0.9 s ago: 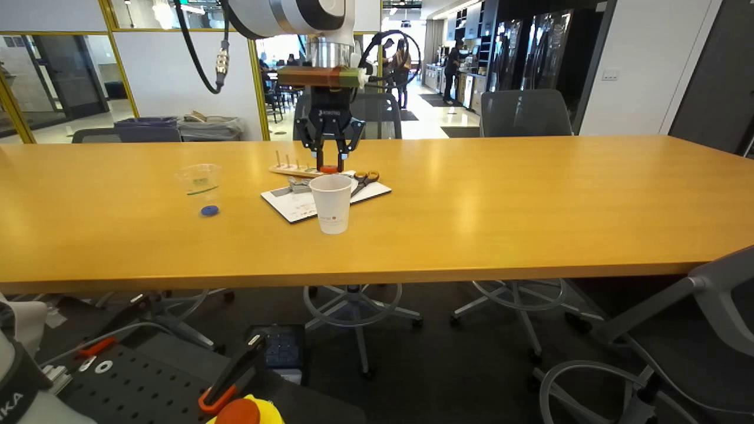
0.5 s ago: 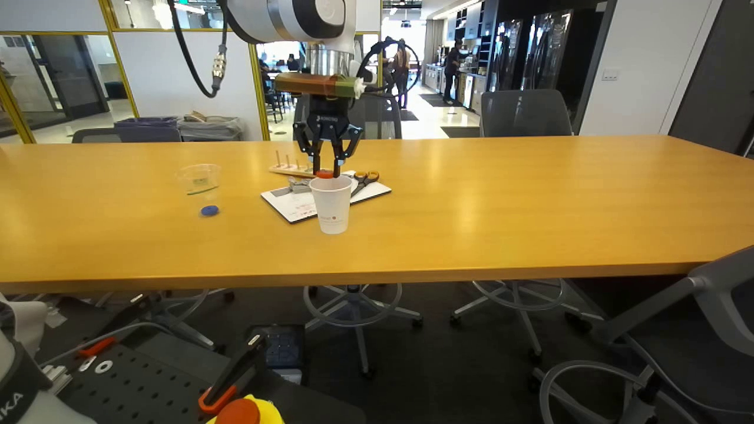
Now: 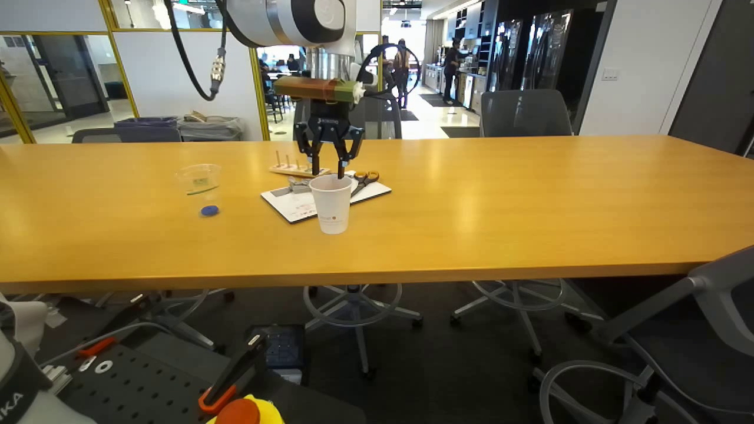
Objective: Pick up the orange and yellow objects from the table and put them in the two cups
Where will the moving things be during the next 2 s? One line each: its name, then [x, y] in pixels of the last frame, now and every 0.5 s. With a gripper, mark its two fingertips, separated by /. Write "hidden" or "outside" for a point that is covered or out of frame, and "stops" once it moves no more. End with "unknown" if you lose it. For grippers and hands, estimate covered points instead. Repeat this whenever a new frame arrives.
gripper: [341, 178]/[318, 176] [344, 166]/[304, 162] [307, 130]/[262, 128] [253, 58]/[201, 64] [214, 31]/[156, 36]

